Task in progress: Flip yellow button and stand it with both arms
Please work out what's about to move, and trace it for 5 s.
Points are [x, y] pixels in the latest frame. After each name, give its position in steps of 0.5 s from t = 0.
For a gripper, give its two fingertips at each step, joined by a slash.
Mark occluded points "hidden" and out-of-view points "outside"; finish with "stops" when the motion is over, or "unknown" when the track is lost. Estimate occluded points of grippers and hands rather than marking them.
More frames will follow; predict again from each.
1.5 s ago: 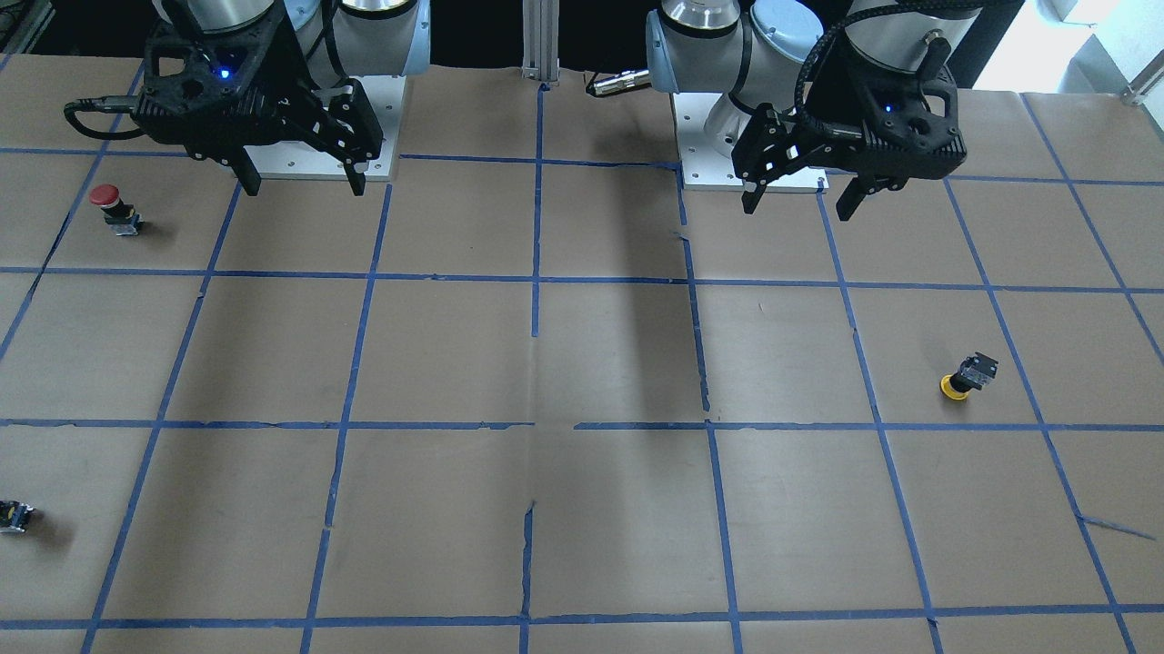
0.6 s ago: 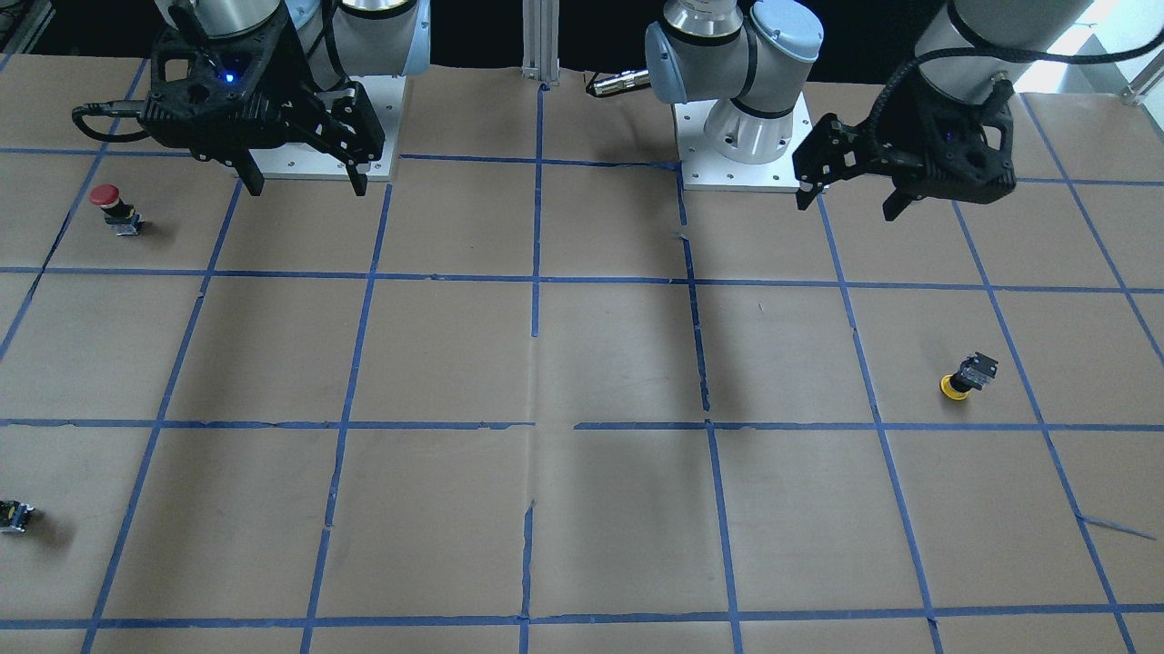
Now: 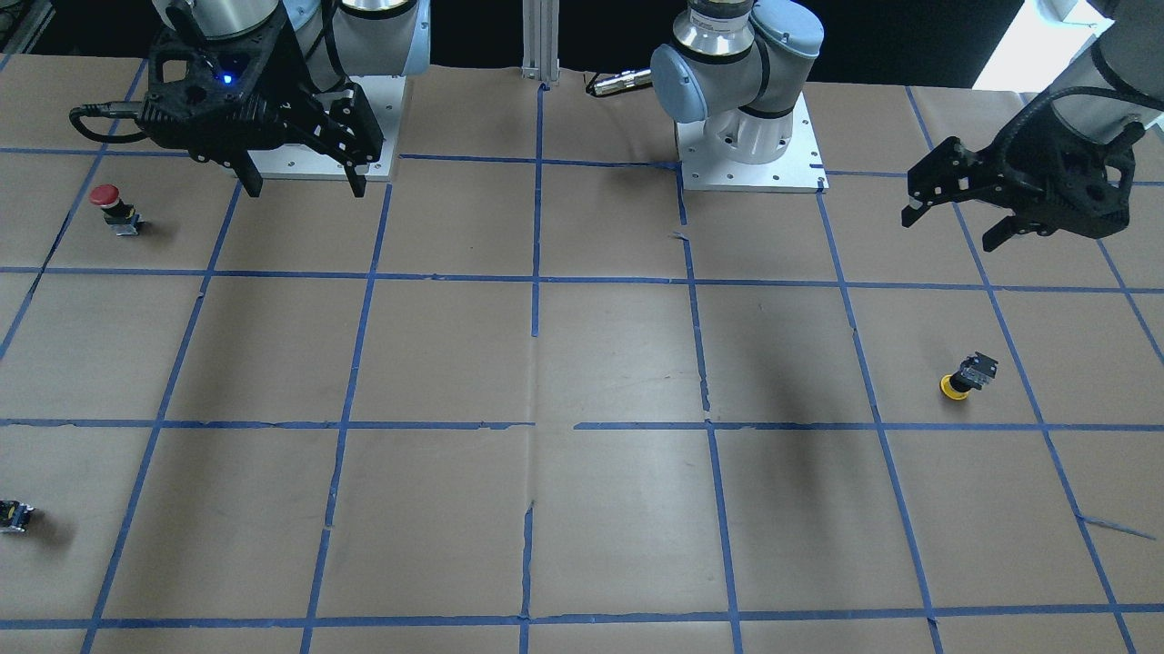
yellow push button: [969, 376] [969, 376] [969, 376] [969, 376] [969, 376] [969, 376] [969, 376] [969, 375] [902, 352] [807, 319] [709, 254]
robot's left gripper: [977, 244]/[904, 222] [1021, 284]/[952, 257] [1050, 335]/[983, 306] [1030, 359]/[968, 328] [1008, 374]/[949, 341] [1006, 391]/[947, 359] [991, 382]/[950, 361] [987, 378]/[960, 365] [939, 352]/[912, 338] [817, 322]/[792, 305] [717, 286]/[699, 264]
robot's right gripper: [358, 191]/[263, 192] [358, 191]/[264, 192] [359, 190]/[264, 191] [359, 190]/[264, 191] [358, 190]/[263, 191] [358, 190]/[263, 191] [358, 190]/[263, 191] [358, 191]/[263, 192] [355, 192]/[260, 193] [326, 190]/[229, 189] [253, 182]/[168, 180]

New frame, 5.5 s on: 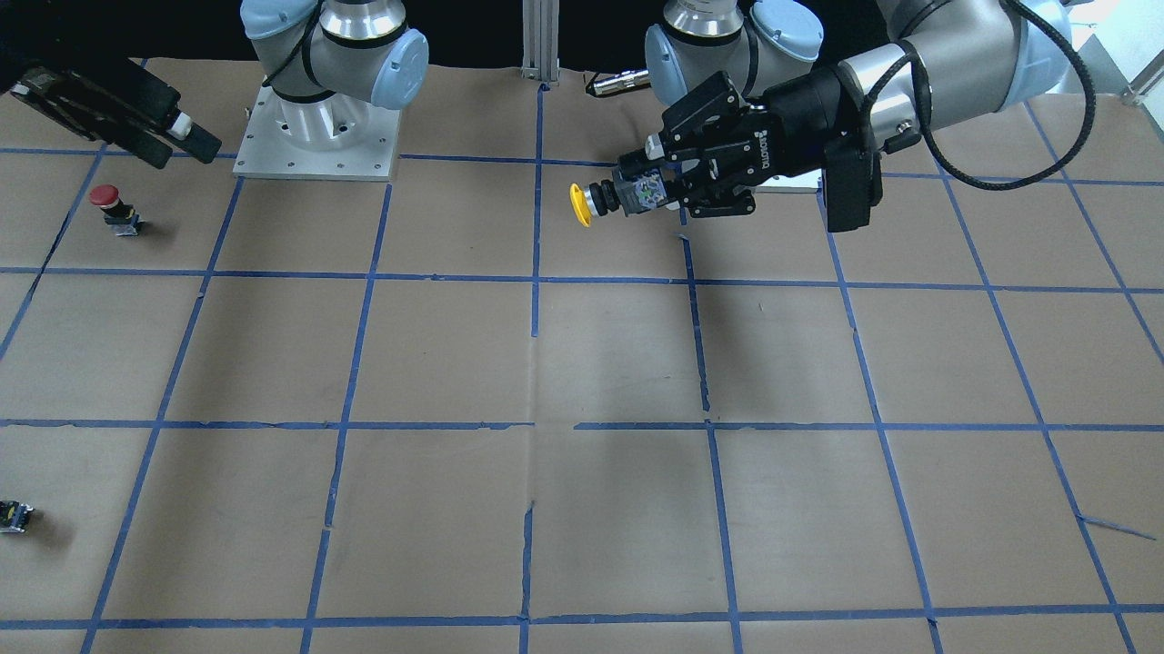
yellow push button: [618, 194] [584, 152] [550, 111] [516, 69] [511, 64] [511, 62] stops
robot's left gripper: [631, 204]/[619, 174] [564, 130]/[558, 99] [532, 91]/[527, 58] [525, 80]/[520, 46] [523, 75]/[519, 41] [523, 74]/[519, 39] [523, 74]/[519, 39] [523, 71]/[519, 36] [522, 68]/[519, 32] [523, 66]/[519, 31] [538, 82]/[531, 9]
robot's right gripper: [216, 156]/[171, 162] [255, 96]/[252, 121] [305, 62]/[317, 103] [368, 65]/[379, 103] [432, 42]/[437, 78] [467, 25]/[466, 64] [475, 29]/[473, 63] [485, 40]/[483, 58] stops

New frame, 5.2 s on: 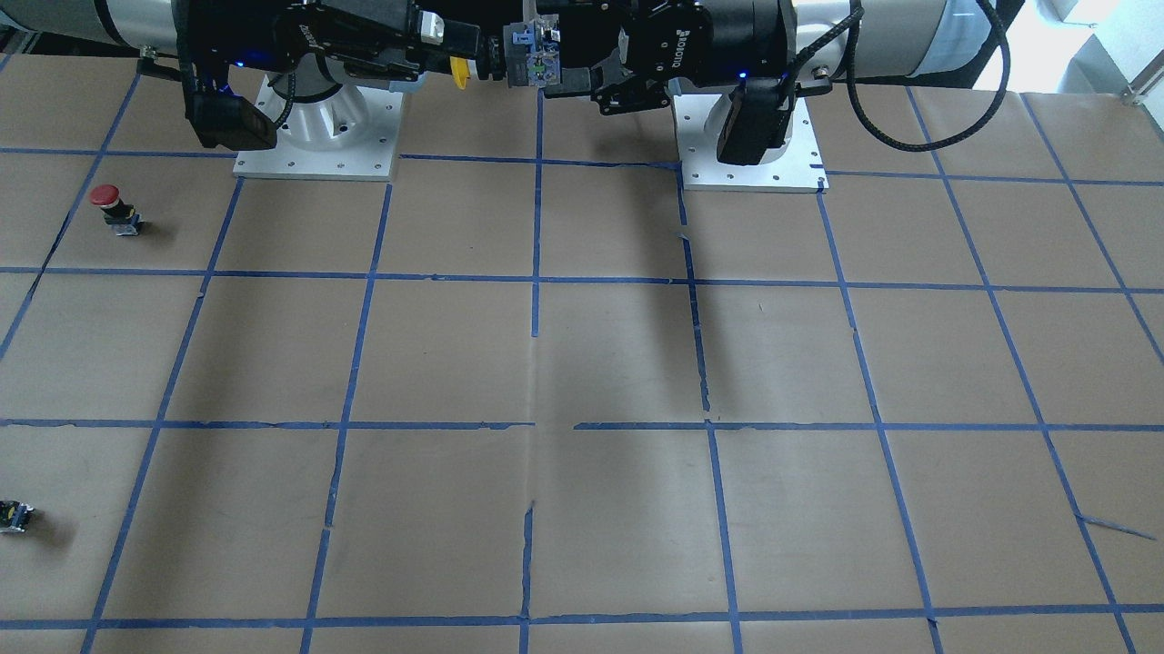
yellow push button: [504, 56] [443, 97] [382, 138] [313, 180] [217, 226] [120, 272] [82, 297] [71, 312] [60, 327] [58, 333] [58, 337]
robot's left gripper: [541, 85]/[533, 7] [559, 122]/[538, 53] [609, 187]/[568, 137] [698, 238]/[641, 216] [776, 271]/[710, 270] [831, 278]/[757, 285] [839, 260]/[759, 264] [835, 245]/[750, 244] [838, 239]/[751, 237] stops
robot's right gripper: [479, 38]/[478, 57] [468, 46]/[461, 69] [418, 103]/[398, 129] [305, 161]/[287, 190] [197, 213]/[181, 242] [109, 261]/[99, 290] [50, 296]/[51, 322] [33, 317]/[46, 335] [39, 324]/[57, 336] [43, 323]/[62, 334] [34, 332]/[51, 343]

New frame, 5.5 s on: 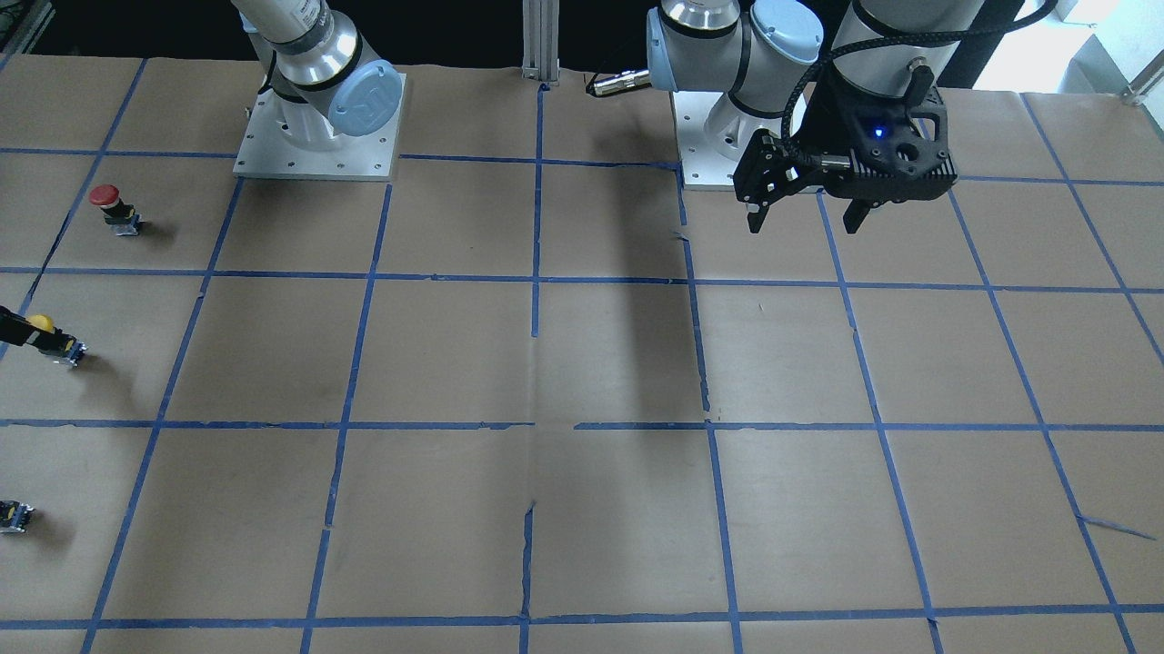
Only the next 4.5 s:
robot's right gripper: [39, 335]/[56, 346] [48, 338]/[65, 350] [4, 326]/[39, 354] outside outside [27, 207]/[36, 280] [180, 199]/[157, 281] [248, 199]/[177, 273] [322, 191]/[228, 241] [337, 189]/[233, 205]

